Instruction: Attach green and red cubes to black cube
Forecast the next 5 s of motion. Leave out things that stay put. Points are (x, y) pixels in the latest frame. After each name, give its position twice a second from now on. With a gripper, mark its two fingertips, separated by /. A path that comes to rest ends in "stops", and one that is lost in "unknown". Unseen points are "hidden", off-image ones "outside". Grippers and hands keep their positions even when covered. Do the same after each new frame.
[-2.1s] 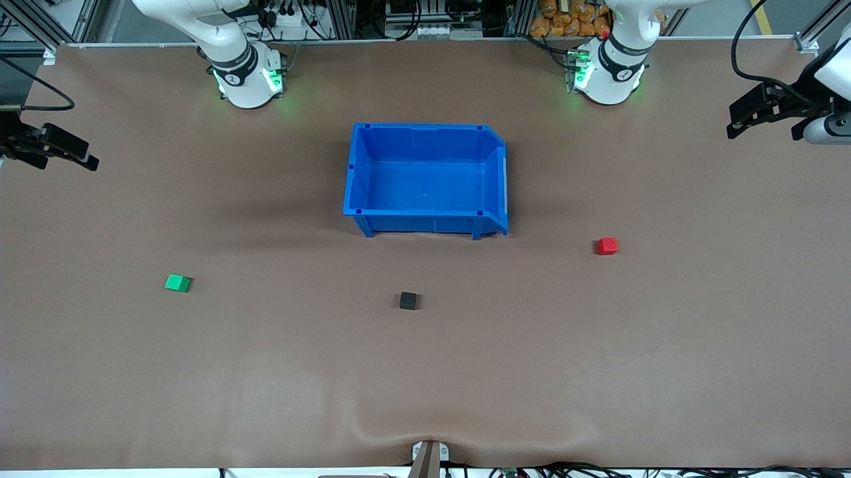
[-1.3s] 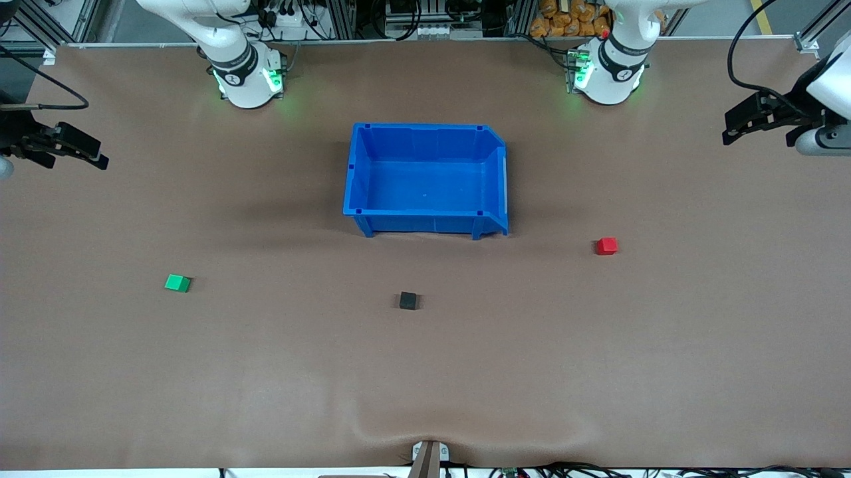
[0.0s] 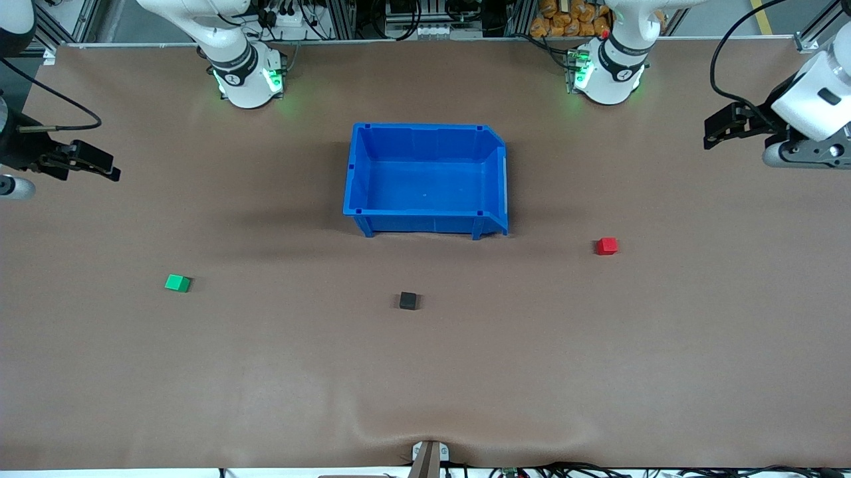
robot's left gripper: (711, 149)/(770, 150) (696, 162)/(750, 163) (684, 176)/(736, 177) (669, 190)/(717, 191) (661, 207)/(705, 208) (643, 221)/(684, 223) (622, 229)/(660, 232) (607, 245)/(639, 248) (605, 249)/(632, 252) (602, 251)/(626, 251) (601, 252)/(623, 252)
robot's right gripper: (69, 176)/(117, 176) (68, 194)/(115, 197) (74, 216)/(117, 221) (91, 237)/(130, 243) (126, 249)/(162, 255) (159, 271)/(192, 277) (161, 275)/(194, 280) (162, 275)/(193, 280) (167, 278)/(191, 281) stops

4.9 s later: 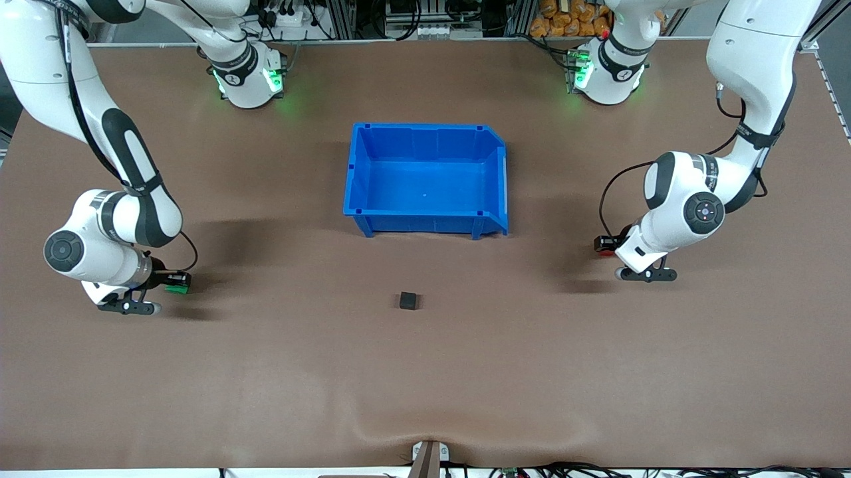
green cube: (177, 284) (178, 289) (192, 300) (241, 309) (309, 303) (351, 301) (382, 301) hidden hidden hidden (394, 299)
red cube: (606, 247) (606, 247) (605, 247) (604, 250) (601, 259) (585, 273) (573, 286) (557, 285) (543, 283) (535, 280) (511, 286)
robot's left gripper: (601, 252)/(623, 252) (601, 254)/(622, 254) (602, 254)/(618, 254) (602, 257)/(615, 256) (606, 270)/(619, 266) (587, 282)/(599, 274) (578, 298)/(588, 287) (559, 297)/(568, 285) (548, 290)/(556, 277) (540, 287)/(545, 272) (520, 293)/(522, 278)
robot's right gripper: (172, 281)/(186, 282) (171, 285)/(186, 282) (174, 302)/(187, 293) (229, 317)/(237, 303) (312, 308)/(314, 292) (342, 311)/(346, 296) (377, 307)/(380, 292) (383, 307)/(387, 292) (389, 312)/(393, 288) (388, 320)/(395, 286) (364, 323)/(378, 288)

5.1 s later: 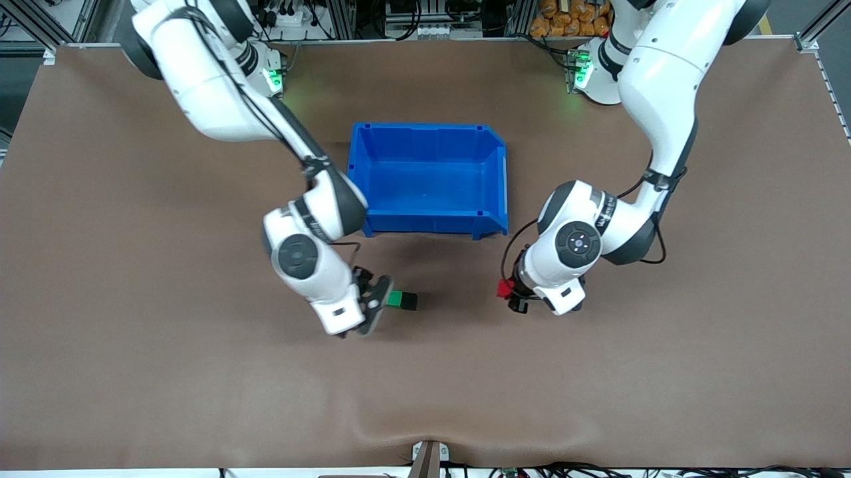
red cube: (505, 288) (468, 300) (452, 307) (439, 304) (429, 302) (426, 300) (425, 295) stops
robot's left gripper: (511, 296)/(513, 280) (476, 306)/(475, 290) (459, 311)/(457, 295) (441, 307)/(439, 292) (433, 307)/(432, 293) (431, 307)/(430, 292) (430, 301)/(430, 277) (434, 298)/(441, 262) (476, 289)/(493, 251) (541, 254)/(571, 219) (621, 208)/(665, 184)
robot's right gripper: (349, 328)/(365, 293) (223, 362)/(257, 332) (154, 328)/(199, 310) (125, 243)/(172, 233) (81, 187)/(131, 189) (33, 170)/(83, 177) (53, 151)/(102, 154) (45, 137)/(95, 139) (46, 139)/(96, 141) (54, 142)/(104, 143) (47, 142)/(97, 144)

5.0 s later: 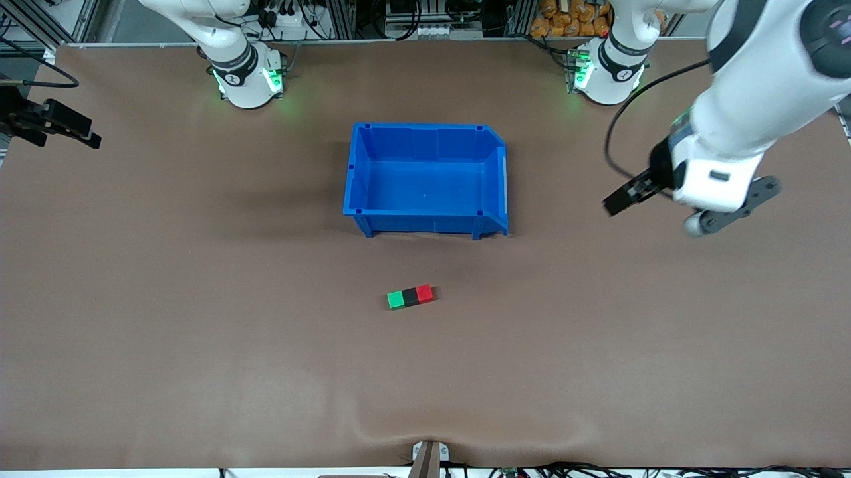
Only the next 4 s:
robot's left gripper: (616, 211)/(659, 186) (663, 178)/(716, 167) (690, 173)/(747, 167) (731, 153)/(791, 150) (732, 141)/(792, 138) stops
robot's right gripper: (48, 142)/(98, 144) (46, 142)/(96, 143) (45, 142)/(94, 143) (41, 145)/(92, 147) (25, 168)/(79, 171) stops

